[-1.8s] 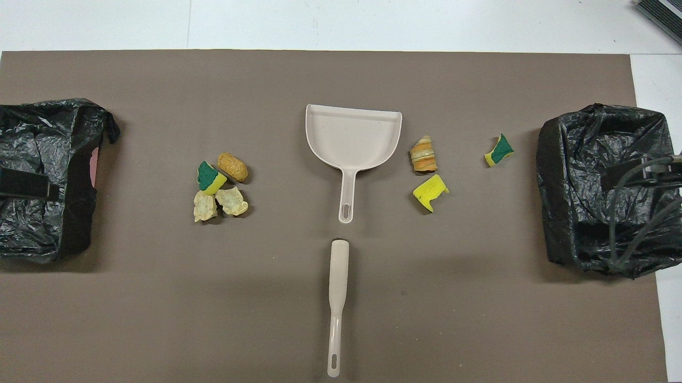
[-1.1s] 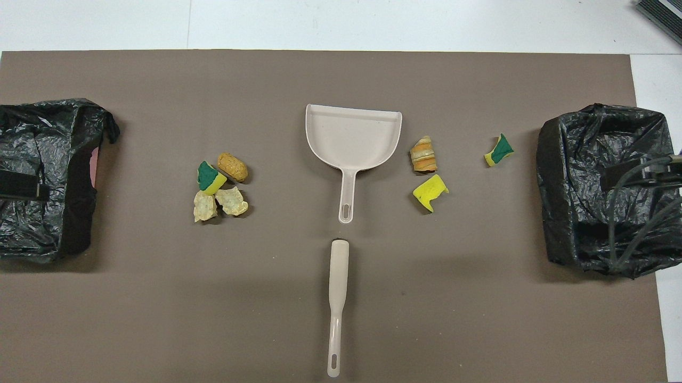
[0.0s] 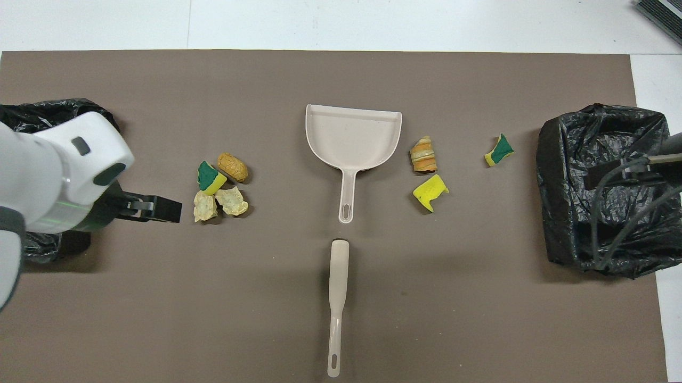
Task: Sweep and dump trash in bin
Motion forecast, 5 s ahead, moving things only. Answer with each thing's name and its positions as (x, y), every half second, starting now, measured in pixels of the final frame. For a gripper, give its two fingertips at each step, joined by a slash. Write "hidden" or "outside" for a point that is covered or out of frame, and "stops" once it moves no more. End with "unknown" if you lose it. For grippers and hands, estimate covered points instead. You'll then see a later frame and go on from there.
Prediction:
beige dustpan: (352, 145) (352, 145) (352, 145) (352, 145) (352, 145) (352, 145) (351, 145) (348, 144) (349, 150) (355, 167) (358, 176)
beige hand brush: (337, 303) (337, 303) (337, 303) (337, 303) (337, 303) (337, 303) (313, 300) (262, 294) (221, 270) (180, 227) (176, 210)
robot's left gripper: (176, 216)/(120, 211) (255, 266)/(206, 255) (323, 305)/(281, 294) (347, 322)/(308, 310) (351, 339)/(314, 328) (342, 331)/(326, 327) (319, 327)/(307, 325) (240, 315)/(226, 314) (146, 234)/(132, 235) (139, 220)/(126, 222) (180, 235)/(168, 237)
robot's right gripper: (643, 179)/(585, 182) (550, 157)/(501, 164) (476, 156)/(432, 161) (421, 172)/(379, 173) (370, 169)/(331, 167) (359, 177)/(332, 176) (355, 189)/(338, 188) (353, 184)/(340, 184) (374, 190)/(361, 195) (412, 187)/(404, 198) (420, 180)/(416, 192)

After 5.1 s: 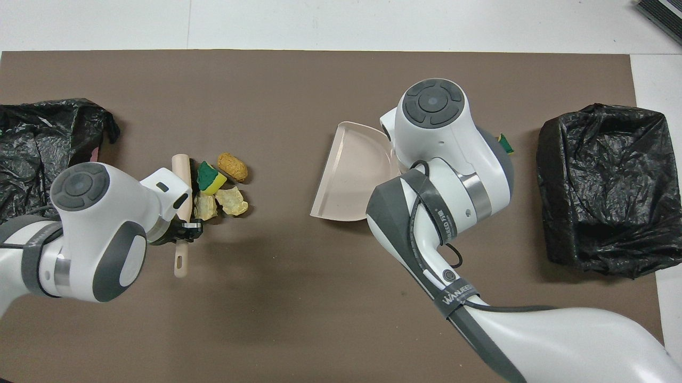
beige dustpan: (358, 176) (349, 187) (340, 191) (333, 192) (332, 193) (332, 193) (332, 193) (332, 193) (355, 183) (418, 164) (533, 161)
beige hand brush: (182, 212) (218, 218) (248, 222) (280, 226) (219, 180) (221, 177) (260, 201) (271, 209) (258, 216) (253, 238) (299, 274)
brown oval nugget: (232, 167) (245, 160) (249, 158) (249, 158) (249, 159) (265, 163) (297, 166) (316, 165) (342, 156) (404, 136) (516, 131)
green and yellow sponge piece: (211, 178) (238, 178) (269, 181) (300, 170) (302, 169) (302, 169) (322, 174) (342, 182) (369, 180) (435, 163) (549, 161)
pale bread chunk: (205, 206) (240, 208) (267, 212) (300, 213) (301, 213) (300, 213) (301, 213) (304, 215) (329, 209) (391, 192) (509, 189)
striped croissant piece: (232, 201) (258, 199) (284, 203) (314, 197) (317, 197) (317, 197) (318, 197) (321, 199) (346, 193) (409, 176) (523, 172)
robot's left gripper: (189, 236)/(177, 237) (246, 245)/(235, 247) (289, 253)/(278, 255) (268, 244)/(256, 244) (182, 192)/(170, 190) (215, 203)/(204, 200) (276, 237)/(265, 234) (271, 239)/(260, 236) (221, 229)/(208, 230) (270, 273)/(256, 274) (307, 301)/(295, 301)
robot's right gripper: (419, 179)/(416, 192) (394, 185)/(393, 198) (382, 181)/(383, 194) (382, 181)/(383, 194) (382, 181)/(383, 194) (382, 181)/(382, 194) (383, 181)/(383, 194) (383, 181)/(383, 194) (409, 167)/(409, 180) (495, 155)/(496, 169) (607, 155)/(609, 170)

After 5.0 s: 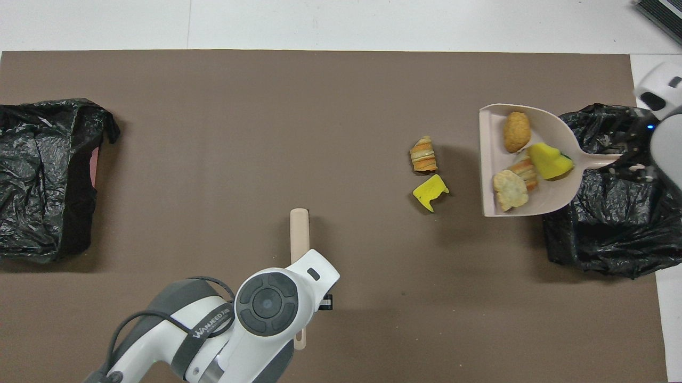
beige dustpan: (534, 161) (650, 173) (668, 160) (673, 153) (677, 147) (680, 138) (680, 121) (669, 115) (629, 110) (545, 110) (444, 121)
brown oval nugget: (517, 131) (639, 144) (666, 134) (637, 131) (608, 132) (594, 136) (594, 136) (594, 136) (594, 136) hidden hidden
green and yellow sponge piece: (550, 161) (667, 175) hidden hidden (649, 158) (661, 153) (659, 146) (641, 151) hidden (641, 151) (641, 151)
pale bread chunk: (510, 189) (625, 201) (634, 181) (612, 169) (596, 162) stops
striped croissant piece: (524, 172) (643, 186) (662, 172) (614, 177) (579, 182) stops
robot's left gripper: (308, 301)/(295, 302) (315, 309)/(304, 309) (315, 308)/(303, 308) (316, 306)/(304, 307) (317, 305)/(304, 307) (326, 285)/(286, 292) (292, 235)/(248, 245) (215, 189)/(165, 198) (163, 141)/(112, 152) (156, 112)/(108, 118) (157, 110)/(109, 116)
robot's right gripper: (608, 156)/(610, 170) outside outside outside outside outside outside outside outside/(673, 139) (567, 148)/(552, 156) (452, 172)/(437, 174)

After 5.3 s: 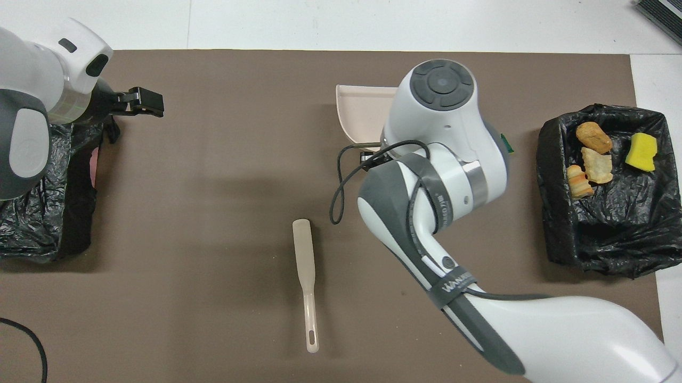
beige dustpan: (384, 128) (364, 124) (343, 121) (342, 122) (342, 122) (342, 122) (342, 122) (342, 122) (341, 104) (314, 100) (303, 121)
beige hand brush: (307, 281) (307, 281) (307, 281) (307, 281) (307, 281) (307, 281) (307, 281) (307, 281) (313, 281) (345, 271) (396, 239)
robot's left gripper: (157, 110)/(109, 116) (156, 110)/(107, 116) (161, 99)/(113, 105) (179, 79)/(133, 84) (254, 89)/(209, 96) (323, 122)/(281, 124) (364, 164)/(325, 162) (358, 170)/(327, 168) (331, 157)/(319, 153) (276, 132)/(266, 123) (250, 157)/(244, 145)
robot's right gripper: (392, 174)/(378, 173) (356, 165)/(343, 164) (350, 166)/(338, 166) (369, 166)/(330, 164) (368, 218)/(322, 218) (335, 275)/(291, 276) (332, 306)/(298, 308) (326, 310)/(301, 312) (319, 310)/(308, 310) (346, 308)/(334, 307) (423, 255)/(410, 256)

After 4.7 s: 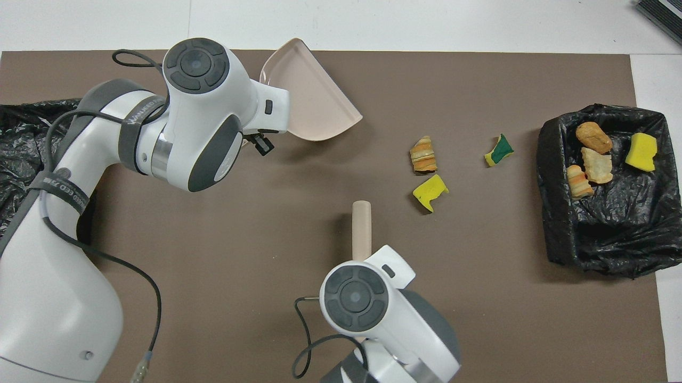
beige dustpan: (302, 101) (304, 135) (315, 177) (324, 192) (331, 199) stops
beige hand brush: (361, 266) (420, 219) (500, 187) (525, 174) (492, 173) (467, 170) (464, 159) (429, 166) (375, 184) (398, 179) (446, 180)
striped croissant piece: (423, 155) (423, 155) (423, 155) (423, 155) (423, 155) (423, 155) (414, 155) (373, 164) (324, 185) (318, 196) (320, 198)
small green and yellow sponge piece: (499, 150) (499, 150) (499, 150) (498, 150) (478, 156) (450, 157) (441, 154) (401, 163) (349, 186) (345, 198) (350, 200)
robot's left gripper: (255, 140)/(247, 129) (251, 178)/(247, 166) (269, 210)/(265, 197) (270, 215)/(266, 202) (278, 223)/(274, 211) stops
robot's right gripper: (371, 297)/(359, 296) (462, 233)/(449, 234) (551, 208)/(537, 209) (537, 199)/(525, 201) (503, 196)/(492, 199) (466, 187)/(454, 190) (498, 168)/(487, 172) (451, 185)/(442, 189) (384, 212)/(375, 217) (424, 200)/(414, 203) (483, 213)/(472, 215)

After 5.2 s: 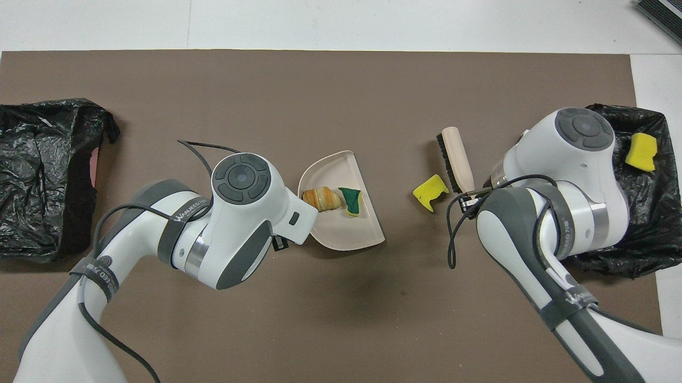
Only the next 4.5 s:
beige dustpan: (332, 205) (332, 205) (331, 204) (311, 194) (289, 179) (212, 143) (50, 142) (3, 164) hidden hidden
beige hand brush: (464, 187) (429, 214) (386, 225) (395, 219) (409, 214) (364, 245) (324, 293) (318, 305) stops
striped croissant piece: (321, 199) (320, 199) (317, 197) (300, 188) (276, 176) (201, 146) (33, 140) hidden hidden (9, 147)
yellow sponge piece: (429, 191) (401, 195) (359, 206) (331, 210) (309, 194) (245, 155) (65, 143) (5, 176) (19, 177) (33, 180)
small green and yellow sponge piece: (351, 201) (350, 201) (340, 201) (303, 208) (279, 196) (212, 165) (40, 162) hidden hidden (9, 175)
robot's left gripper: (279, 228)/(275, 215) (279, 228)/(275, 216) (276, 228)/(272, 216) (257, 220)/(251, 208) (207, 205)/(197, 195) (118, 194)/(104, 186) outside outside outside outside
robot's right gripper: (489, 226)/(479, 228) (437, 241)/(427, 242) (385, 258)/(374, 259) (409, 245)/(399, 246) (402, 249)/(391, 250) (345, 300)/(333, 300) (326, 331)/(315, 332) (332, 327)/(301, 327) (366, 285)/(322, 284) (447, 220)/(401, 225)

